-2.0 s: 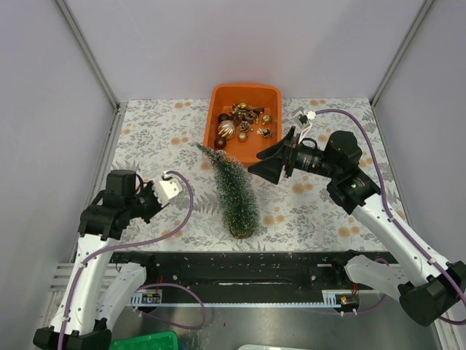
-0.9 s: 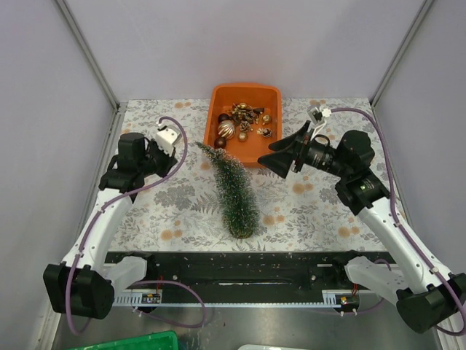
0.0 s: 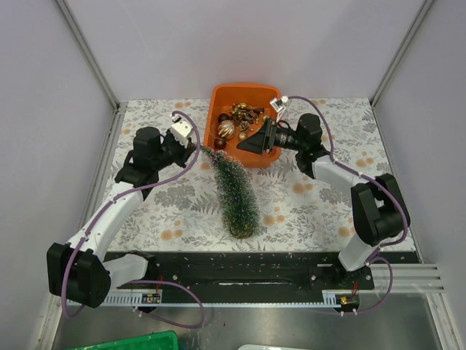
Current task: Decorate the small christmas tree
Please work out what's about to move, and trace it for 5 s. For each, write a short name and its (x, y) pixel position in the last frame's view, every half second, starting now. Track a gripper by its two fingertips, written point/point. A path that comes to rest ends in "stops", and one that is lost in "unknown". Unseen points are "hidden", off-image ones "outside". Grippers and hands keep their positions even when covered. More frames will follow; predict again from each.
thin wire string lights: (232, 184) (232, 184) (232, 181) (236, 173) (240, 171) (241, 181) (244, 192) (246, 201) (246, 203) (246, 202) (244, 198)
robot's left gripper: (196, 146)/(196, 146) (198, 150)/(198, 150) (197, 146)/(198, 147) (184, 150)/(195, 160) (184, 160)/(194, 172) (205, 165)/(211, 181) (251, 161)/(253, 182) (285, 196)/(282, 219) (297, 211)/(293, 232) (289, 232)/(289, 232) (228, 240)/(228, 240)
robot's right gripper: (237, 146)/(241, 144) (225, 152)/(226, 151) (226, 152)/(226, 152) (256, 115)/(256, 115) (311, 101)/(311, 101) (322, 144)/(322, 144) (334, 198)/(334, 198) (335, 232)/(335, 232) (338, 237)/(338, 237) (341, 237)/(341, 237) (324, 204)/(324, 204)

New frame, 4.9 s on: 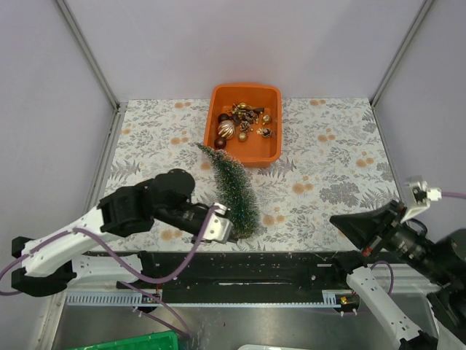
thin wire string lights: (245, 200) (242, 192) (240, 184) (237, 177) (236, 180) (236, 181) (236, 183) (236, 186) stops
robot's left gripper: (237, 242)/(237, 242) (205, 235)/(205, 235) (191, 214)/(191, 214) (184, 202)/(184, 202) (170, 175)/(170, 175) (173, 176)/(173, 176) (190, 207)/(190, 207) (192, 207)/(192, 207) (191, 207)/(191, 207) (189, 205)/(189, 205) (188, 202)/(188, 202)
robot's right gripper: (332, 213)/(332, 213) (282, 163)/(282, 163) (257, 120)/(257, 120) (245, 83)/(245, 83) (244, 103)/(244, 103) (247, 112)/(247, 112) (251, 120)/(251, 120) (256, 137)/(257, 133) (260, 169)/(263, 164) (259, 168)/(260, 167) (259, 172)/(259, 172)

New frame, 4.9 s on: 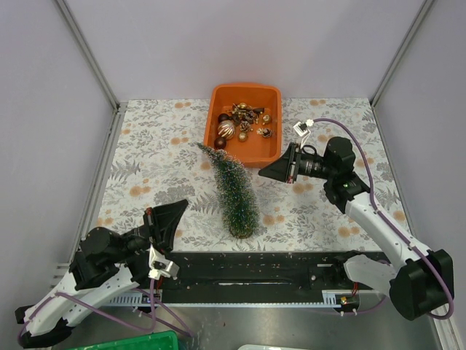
thin wire string lights: (237, 187) (237, 187) (237, 187) (237, 187) (237, 187) (237, 187) (237, 187) (237, 187) (236, 185) (232, 181) (230, 180)
robot's left gripper: (188, 202)/(188, 202) (189, 201)/(189, 201) (188, 201)/(188, 201) (188, 201)/(188, 201) (188, 201)/(188, 201) (188, 201)/(188, 201) (187, 200)/(187, 200) (187, 199)/(187, 199) (183, 198)/(183, 198) (180, 191)/(180, 191) (187, 190)/(187, 190)
robot's right gripper: (259, 172)/(259, 172) (257, 173)/(259, 171) (254, 175)/(254, 174) (255, 173)/(258, 171) (261, 175)/(266, 172) (263, 176)/(270, 173) (257, 171)/(261, 167) (261, 171)/(261, 171) (265, 146)/(265, 146) (218, 115)/(218, 115) (193, 101)/(193, 101)

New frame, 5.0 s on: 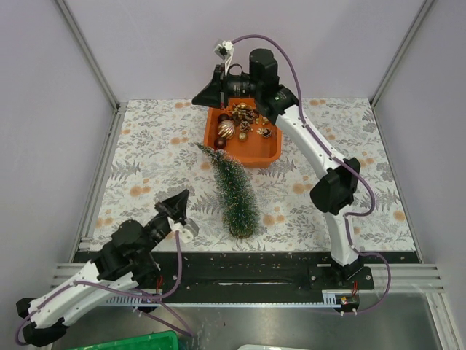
thin wire string lights: (229, 179) (234, 179) (238, 182) (240, 184) (240, 190) (240, 191) (239, 191) (236, 191) stops
robot's left gripper: (189, 191)/(189, 191) (195, 179)/(197, 181) (186, 160)/(203, 172) (186, 160)/(203, 173) (198, 166)/(209, 179) (187, 170)/(195, 179) (201, 166)/(208, 187) (237, 187)/(238, 211) (232, 197)/(233, 221) (229, 210)/(226, 235) (228, 194)/(229, 215)
robot's right gripper: (193, 102)/(193, 102) (258, 111)/(258, 111) (315, 109)/(315, 109) (335, 146)/(335, 146) (338, 215)/(338, 215) (306, 214)/(306, 214) (298, 174)/(298, 174) (256, 181)/(256, 181) (230, 179)/(230, 179) (224, 179)/(224, 179) (215, 182)/(215, 182)

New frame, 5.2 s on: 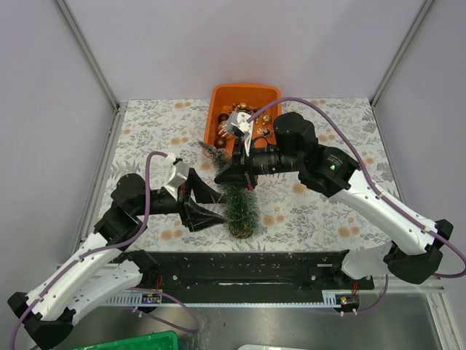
robot's left gripper: (228, 200)/(228, 218) (219, 195)/(219, 196) (209, 195)/(209, 195) (196, 173)/(196, 173) (199, 166)/(199, 166) (204, 177)/(204, 177) (202, 176)/(202, 176) (199, 172)/(200, 173) (187, 165)/(190, 166) (189, 168)/(195, 170) (196, 175)/(203, 183)
robot's right gripper: (215, 179)/(215, 179) (212, 175)/(212, 175) (204, 167)/(204, 167) (191, 145)/(191, 145) (199, 134)/(199, 134) (198, 103)/(199, 102) (203, 118)/(208, 107) (244, 130)/(254, 112) (236, 140)/(245, 124) (236, 142)/(245, 127) (275, 162)/(295, 143)

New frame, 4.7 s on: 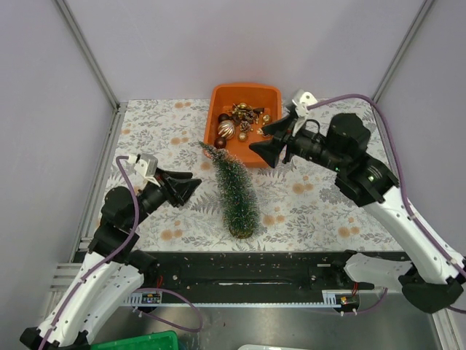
robot's right gripper: (250, 144)/(262, 128) (286, 175)/(307, 163) (281, 175)/(305, 175) (286, 189)/(302, 191) (281, 189)/(291, 191) (279, 192)/(285, 193) (283, 193)/(283, 193) (283, 187)/(290, 188) (280, 196)/(290, 198) (284, 198)/(285, 198) (288, 190)/(288, 190)

